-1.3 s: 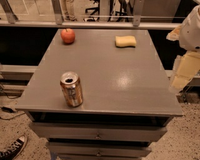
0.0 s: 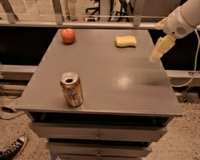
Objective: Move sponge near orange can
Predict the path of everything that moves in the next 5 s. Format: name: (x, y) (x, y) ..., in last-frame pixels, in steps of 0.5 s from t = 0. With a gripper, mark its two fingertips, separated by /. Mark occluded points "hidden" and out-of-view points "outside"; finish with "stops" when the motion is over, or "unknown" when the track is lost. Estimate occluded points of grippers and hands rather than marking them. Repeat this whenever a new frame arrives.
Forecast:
yellow sponge: (126, 42) (126, 42) (126, 42) (126, 42) (126, 42) (126, 42) (126, 42) (125, 42) (124, 42) (124, 41) (122, 38)
robot gripper: (152, 60)/(156, 27) (148, 56)/(155, 25) (145, 52)/(156, 24) (137, 49)/(149, 25) (130, 46)/(143, 26) (124, 48)/(137, 30) (121, 48)/(132, 33) (122, 46)/(127, 36) (123, 45)/(125, 39) (123, 43)/(124, 38) (122, 38)/(123, 35)

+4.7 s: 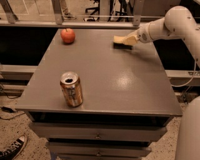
yellow sponge: (123, 41) (121, 36) (120, 40) (118, 47) (117, 54) (115, 61) (111, 67) (104, 74) (99, 78) (97, 81) (97, 82)
robot gripper: (123, 42)/(124, 38) (121, 36)/(122, 33) (120, 39)/(120, 36) (119, 46)/(119, 42) (118, 53)/(118, 49) (116, 60)/(116, 56) (111, 66)/(111, 63) (105, 73)/(104, 69) (100, 77)/(99, 73) (99, 87)/(99, 70) (102, 92)/(103, 62)

